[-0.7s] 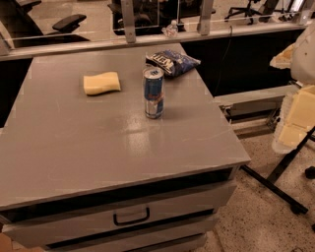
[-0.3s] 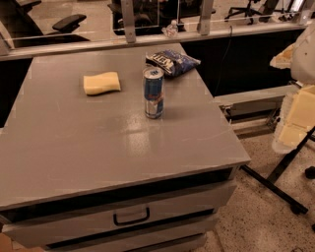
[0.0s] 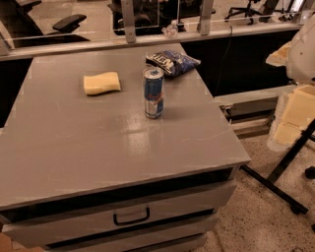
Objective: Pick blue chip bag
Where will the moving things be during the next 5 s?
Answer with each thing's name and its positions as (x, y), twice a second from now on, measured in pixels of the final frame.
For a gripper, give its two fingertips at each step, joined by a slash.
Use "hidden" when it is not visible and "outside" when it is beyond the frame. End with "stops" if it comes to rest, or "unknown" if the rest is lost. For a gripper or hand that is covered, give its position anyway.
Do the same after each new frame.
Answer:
robot gripper: (273, 147)/(267, 61) (243, 120)/(248, 39) (221, 94)/(236, 18) (219, 94)/(235, 18) (210, 94)/(228, 23) (196, 94)/(218, 30) (183, 94)/(206, 38) (174, 94)/(197, 41) (166, 91)/(190, 43) (163, 85)/(188, 46) (165, 75)/(179, 54)

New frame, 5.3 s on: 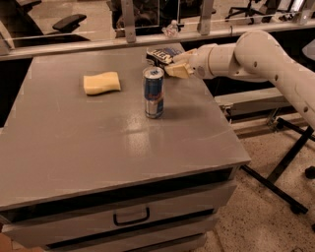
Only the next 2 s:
blue chip bag: (170, 61) (166, 59) (159, 56) (149, 55) (145, 58)
robot gripper: (165, 69)/(173, 59) (161, 63)/(166, 57) (156, 54)/(160, 48) (154, 48)/(161, 42) (154, 49)/(160, 42)

